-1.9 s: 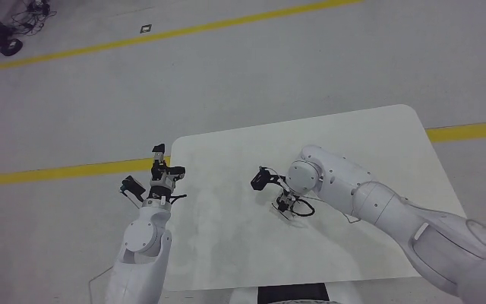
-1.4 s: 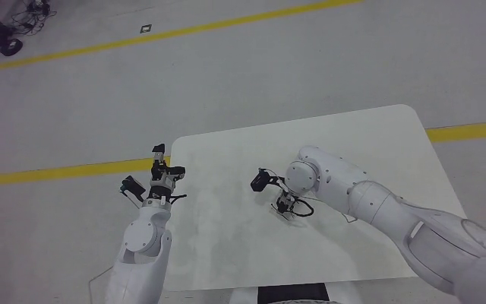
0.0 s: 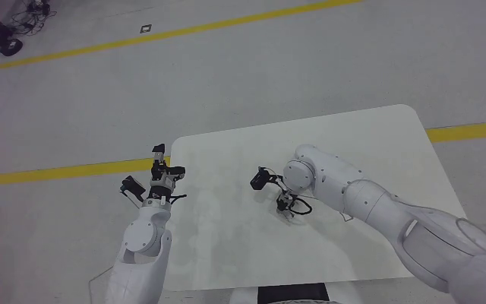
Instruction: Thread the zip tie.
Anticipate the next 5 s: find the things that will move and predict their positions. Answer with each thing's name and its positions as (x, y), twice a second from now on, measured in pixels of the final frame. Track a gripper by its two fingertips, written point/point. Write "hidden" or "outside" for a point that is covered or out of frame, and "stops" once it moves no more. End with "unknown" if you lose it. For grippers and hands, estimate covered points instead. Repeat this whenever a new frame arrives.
right gripper: (281, 211)/(289, 217) (280, 211)/(288, 216) (278, 211)/(286, 215) (278, 211)/(286, 214) (278, 210)/(286, 213) (279, 211)/(286, 213) (280, 209)/(285, 212) stops

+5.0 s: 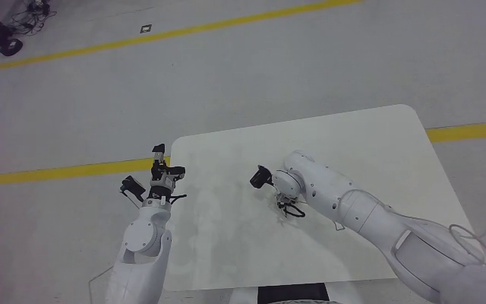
black zip tie: (282, 207) (281, 208) (280, 208) (278, 205) (277, 199) (274, 197) (266, 194) (256, 187) (248, 178) stops
left gripper: (160, 146)/(182, 171) (160, 146)/(182, 171) (160, 146)/(182, 171) (160, 146)/(182, 171) (160, 146)/(182, 171) (160, 146)/(182, 171) (160, 146)/(182, 171) (160, 146)/(182, 171) (160, 146)/(182, 171) (160, 146)/(182, 171) (176, 151)/(191, 172)
right gripper: (280, 206)/(283, 208) (279, 207)/(282, 209) (277, 206)/(280, 209) (275, 204)/(278, 206) (276, 195)/(278, 198) (272, 193)/(274, 196) (265, 190)/(267, 193) (255, 183)/(257, 185) (248, 174)/(250, 177) stops

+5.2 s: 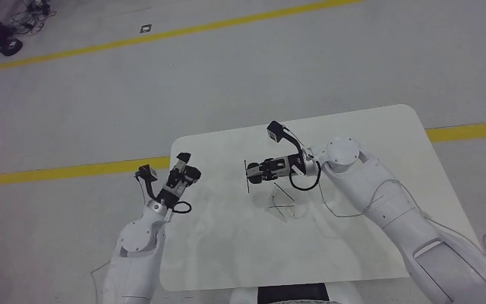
black zip tie: (247, 176) (234, 168) (221, 160) (218, 157) (219, 158) (219, 162) (218, 165) (215, 163) stops
left gripper: (186, 154)/(197, 173) (188, 159)/(200, 176) (190, 164)/(203, 180) (191, 164)/(205, 180) (193, 161)/(207, 178) (198, 160)/(211, 177) (202, 161)/(213, 176) (205, 166)/(210, 174) stops
right gripper: (246, 173)/(248, 176) (234, 165)/(236, 169) (222, 158)/(223, 162) (219, 156)/(219, 160) (220, 158)/(220, 162) (220, 162)/(219, 166) (219, 164)/(218, 168) (215, 162)/(215, 166) (214, 161)/(213, 165) (214, 161)/(213, 165) (212, 158)/(216, 168)

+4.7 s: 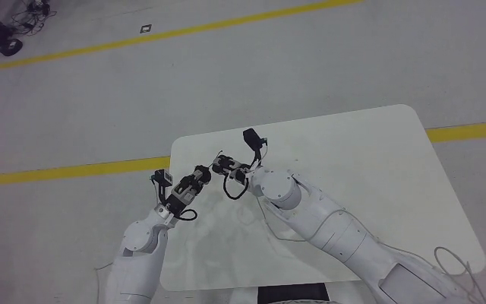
black zip tie: (213, 163) (212, 163) (209, 168) (206, 174) (204, 179) (202, 185) stops
left gripper: (204, 168)/(207, 173) (204, 168)/(207, 173) (199, 174)/(202, 178) (195, 179)/(198, 184) (193, 184)/(196, 189) (191, 190)/(193, 195) (191, 190)/(193, 195) (191, 190)/(193, 195) (191, 190)/(193, 195) (191, 190)/(193, 195) (188, 186)/(196, 196)
right gripper: (213, 160)/(213, 165) (211, 157)/(219, 169) (216, 153)/(227, 176) (220, 155)/(229, 183) (221, 158)/(227, 190) (222, 160)/(226, 196) (219, 163)/(222, 191) (217, 173)/(219, 186) (215, 176)/(217, 184) stops

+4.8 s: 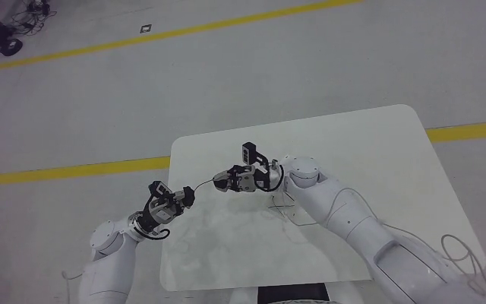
black zip tie: (201, 184) (203, 186) (203, 189) (202, 191) (202, 192) (202, 193) (201, 195) (201, 197) (199, 198) (195, 198) (189, 197)
left gripper: (191, 190)/(193, 195) (184, 180)/(200, 197) (182, 174)/(205, 199) (191, 179)/(207, 198) (202, 186)/(206, 195) (203, 187)/(207, 196) (205, 189)/(209, 197) (205, 191)/(208, 198) (204, 191)/(206, 198) (200, 191)/(203, 198) (194, 190)/(196, 198)
right gripper: (213, 179)/(214, 182) (214, 179)/(215, 183) (213, 181)/(214, 185) (212, 183)/(212, 188) (211, 186)/(212, 191) (211, 188)/(211, 193) (210, 190)/(211, 195) (211, 191)/(212, 196) (218, 184)/(221, 198) (231, 168)/(238, 200) (231, 168)/(238, 200)

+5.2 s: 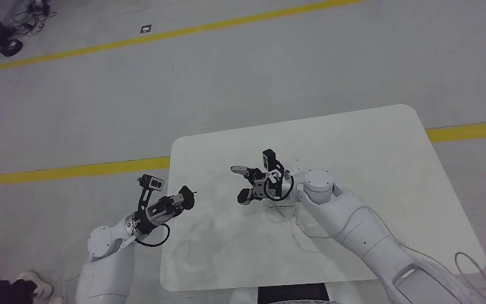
right gripper: (231, 168)/(238, 200) (231, 168)/(238, 200) (231, 168)/(238, 200) (238, 168)/(253, 195) (248, 173)/(272, 189) (256, 177)/(279, 180) (261, 188)/(279, 185) (266, 197)/(280, 190) (271, 204)/(281, 194) (275, 206)/(282, 196) (279, 206)/(283, 196)

